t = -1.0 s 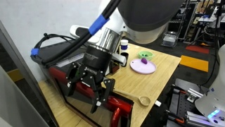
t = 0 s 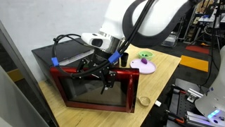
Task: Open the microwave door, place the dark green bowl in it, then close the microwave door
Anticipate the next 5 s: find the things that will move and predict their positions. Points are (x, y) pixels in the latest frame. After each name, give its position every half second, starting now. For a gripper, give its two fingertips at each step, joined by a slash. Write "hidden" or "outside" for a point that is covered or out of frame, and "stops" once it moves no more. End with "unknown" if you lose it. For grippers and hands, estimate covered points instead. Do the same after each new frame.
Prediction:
red microwave door: (97, 89) (95, 82) (91, 77) (90, 75) (88, 74) (87, 73) stops
gripper: (82, 83)/(101, 92) (85, 76)/(102, 84) (90, 69)/(105, 76) (95, 64)/(108, 72) (97, 61)/(107, 70) (99, 60)/(108, 70) (99, 59)/(106, 69) (98, 58)/(104, 69) (97, 59)/(103, 69) (98, 54)/(107, 63) (110, 44)/(120, 52)

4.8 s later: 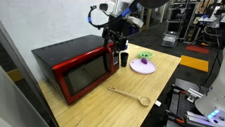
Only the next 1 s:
gripper: (105, 48)/(114, 56) (118, 40)/(127, 48) (130, 37)/(135, 44)

